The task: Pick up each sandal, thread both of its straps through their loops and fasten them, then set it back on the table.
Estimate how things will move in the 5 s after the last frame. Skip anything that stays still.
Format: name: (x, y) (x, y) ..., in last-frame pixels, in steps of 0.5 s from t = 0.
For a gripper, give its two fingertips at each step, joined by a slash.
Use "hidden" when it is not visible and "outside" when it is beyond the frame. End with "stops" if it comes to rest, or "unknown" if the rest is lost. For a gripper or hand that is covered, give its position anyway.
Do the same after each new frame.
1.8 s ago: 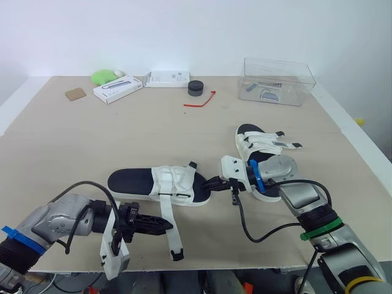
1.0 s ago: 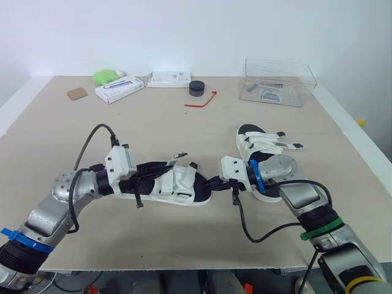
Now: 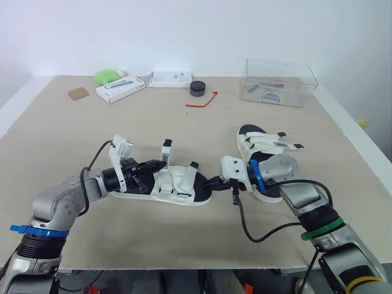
left gripper: (165, 162)/(167, 164) (153, 156)/(163, 164) (160, 140)/(168, 150) (168, 157)/(169, 160) (179, 136)/(180, 138) (191, 150)/(192, 152) (198, 161)/(201, 162) (200, 163)/(204, 164) (198, 160)/(200, 162) (200, 173)/(201, 181) (202, 186)/(202, 200)

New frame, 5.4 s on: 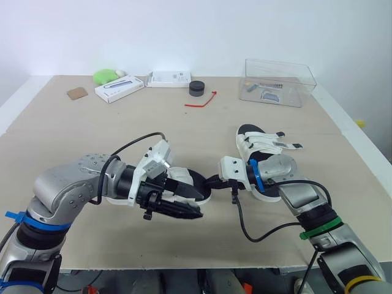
left gripper: (204, 197)/(203, 215) (190, 208)/(193, 228) (176, 219)/(182, 242) (176, 224)/(182, 241) (183, 226)/(185, 233) (183, 205)/(183, 206) (181, 178)/(183, 179) (185, 179)/(186, 180) (186, 184)/(187, 185) stops

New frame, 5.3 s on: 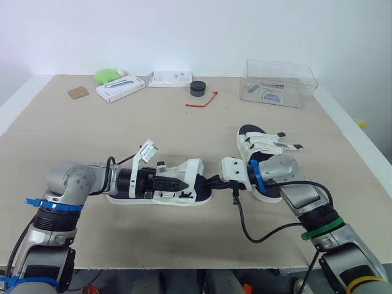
left gripper: (187, 185)/(189, 186) (185, 185)/(186, 186) (183, 185)/(184, 187) (181, 186)/(182, 187) (183, 187)/(185, 191) (186, 186)/(189, 196) (185, 176)/(189, 196) (189, 176)/(192, 189) (193, 175)/(195, 182) (194, 172)/(196, 174) (193, 178)/(195, 179)

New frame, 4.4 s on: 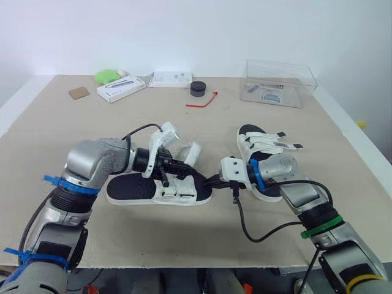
left gripper: (195, 170)/(197, 173) (192, 178)/(195, 179) (194, 178)/(195, 179) (196, 181)/(198, 183) (198, 183)/(200, 187) (184, 179)/(187, 191) (189, 171)/(192, 181) (201, 166)/(208, 179) (201, 169)/(206, 174) (201, 170)/(204, 170) (201, 169)/(205, 169)

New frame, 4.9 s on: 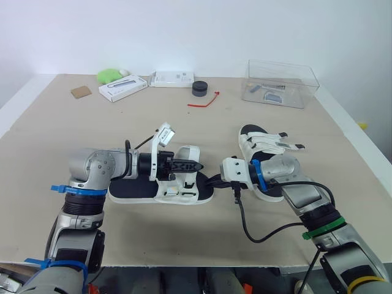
left gripper: (200, 167)/(204, 167) (203, 178)/(208, 178) (200, 168)/(203, 167) (198, 173)/(201, 174) (203, 175)/(207, 175) (200, 177)/(204, 177) (196, 178)/(199, 179) (191, 178)/(194, 179) (194, 175)/(196, 176) (196, 174)/(198, 176) (197, 173)/(200, 177)

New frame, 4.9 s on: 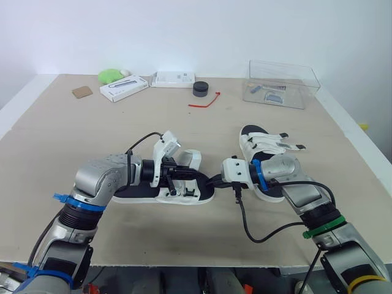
left gripper: (197, 173)/(200, 176) (197, 177)/(200, 183) (196, 180)/(200, 190) (197, 173)/(203, 186) (200, 166)/(204, 169) (199, 173)/(202, 176) (197, 174)/(202, 180) (196, 169)/(201, 180) (198, 175)/(202, 182) (198, 183)/(201, 187) (195, 186)/(199, 193)

